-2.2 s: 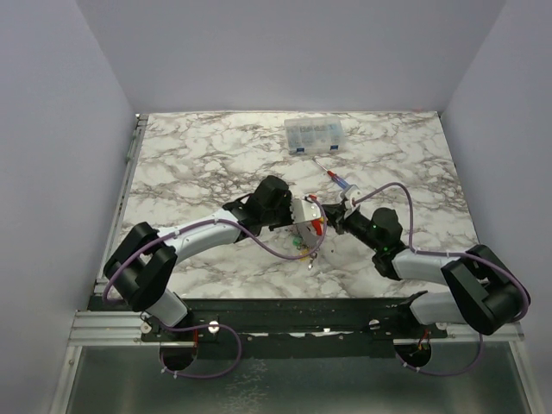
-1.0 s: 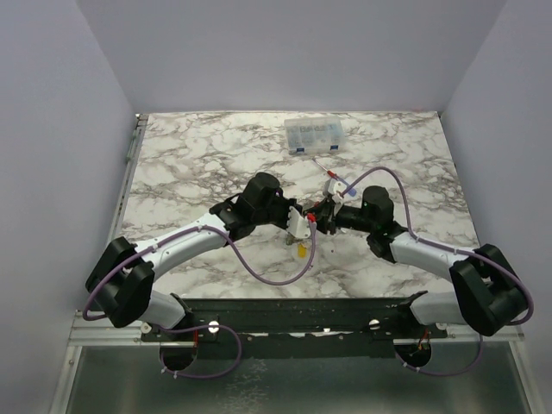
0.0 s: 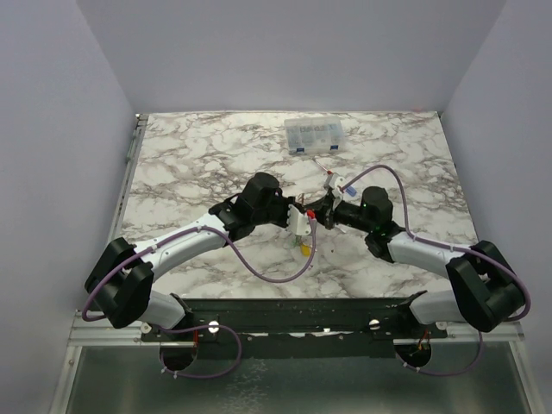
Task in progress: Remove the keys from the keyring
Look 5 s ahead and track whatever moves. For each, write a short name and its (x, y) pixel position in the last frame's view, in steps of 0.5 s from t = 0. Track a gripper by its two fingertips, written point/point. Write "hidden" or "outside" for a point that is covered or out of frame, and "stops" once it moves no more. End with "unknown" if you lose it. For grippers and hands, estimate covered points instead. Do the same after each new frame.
robot's left gripper: (294, 203)/(294, 204) (289, 205)/(289, 206) (292, 210)/(292, 211) (295, 213)/(295, 214) (293, 215)/(294, 219) (295, 204)/(296, 212) (301, 213)/(301, 218) (304, 214)/(304, 217) stops
robot's right gripper: (303, 206)/(303, 206) (306, 207)/(306, 207) (308, 208)/(308, 207) (308, 206)/(309, 206) (308, 209)/(308, 209) (308, 213)/(308, 213) (306, 216)/(306, 216) stops

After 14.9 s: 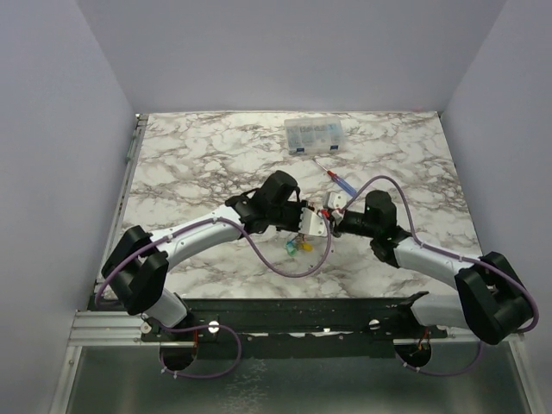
robot's left gripper: (306, 217)/(305, 221) (302, 212)/(302, 217) (305, 216)/(305, 219) (304, 213)/(304, 214) (305, 214)/(305, 214) (305, 216)/(304, 223) (306, 218)/(306, 218) (303, 213)/(303, 213) (298, 207)/(298, 207) (302, 212)/(302, 212) (309, 213)/(309, 213)
robot's right gripper: (307, 218)/(307, 218) (305, 216)/(305, 216) (305, 216)/(305, 216) (304, 215)/(305, 211) (306, 214)/(306, 214) (306, 218)/(306, 217) (306, 217)/(306, 217) (307, 226)/(310, 214) (310, 228)/(312, 219) (312, 218)/(315, 211) (319, 213)/(323, 203)

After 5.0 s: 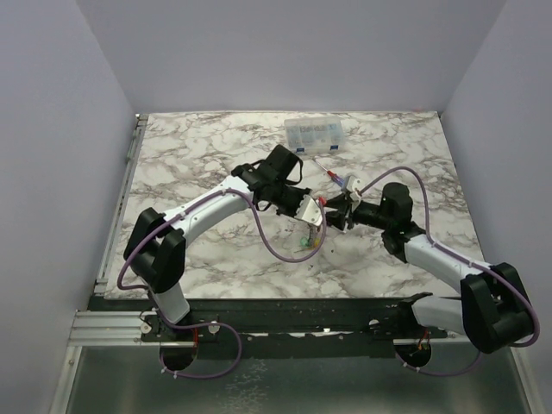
red-handled keyring with tagged keys: (313, 225) (310, 235) (317, 239) (316, 240) (314, 240) (313, 238) (313, 238) (313, 238) (312, 239) (312, 242) (312, 244)
robot's left gripper: (309, 213)/(308, 213) (290, 219)/(290, 219) (294, 221)/(294, 221) (291, 223)/(291, 223) (290, 222)/(290, 222) (291, 221)/(291, 221) (292, 222)/(292, 222) (293, 222)/(293, 222) (293, 223)/(293, 223) (292, 223)/(292, 223) (295, 214)/(292, 223)
robot's right gripper: (319, 213)/(323, 203) (317, 215)/(321, 206) (315, 219)/(318, 212) (307, 218)/(308, 212) (321, 216)/(322, 211) (313, 214)/(313, 211) (300, 217)/(301, 214) (297, 222)/(298, 220) (295, 225)/(295, 222) (293, 225)/(293, 225) (297, 229)/(297, 229)

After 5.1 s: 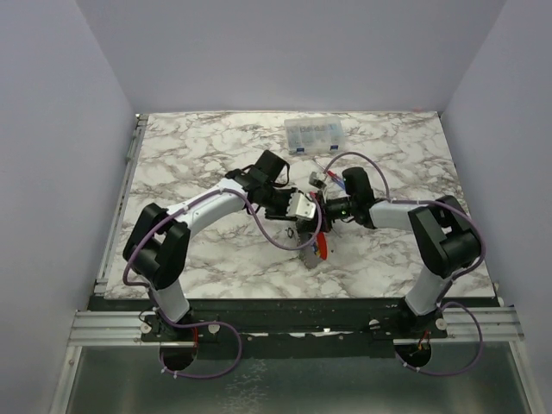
robot's left gripper: (294, 210)/(292, 219) (290, 213)/(290, 223) (295, 215)/(295, 221) (298, 221)/(298, 223) (298, 222)/(298, 222) (299, 223)/(299, 223) (298, 223)/(298, 223) (299, 215)/(298, 223) (300, 223)/(300, 226) (295, 226)/(295, 228) (287, 219)/(287, 228)
robot's right gripper: (297, 230)/(297, 229) (298, 224)/(298, 224) (298, 223)/(298, 222) (298, 223)/(298, 223) (298, 221)/(298, 220) (298, 225)/(299, 220) (298, 224)/(298, 224) (301, 224)/(301, 224) (301, 223)/(301, 223) (302, 222)/(302, 222) (309, 221)/(309, 220)

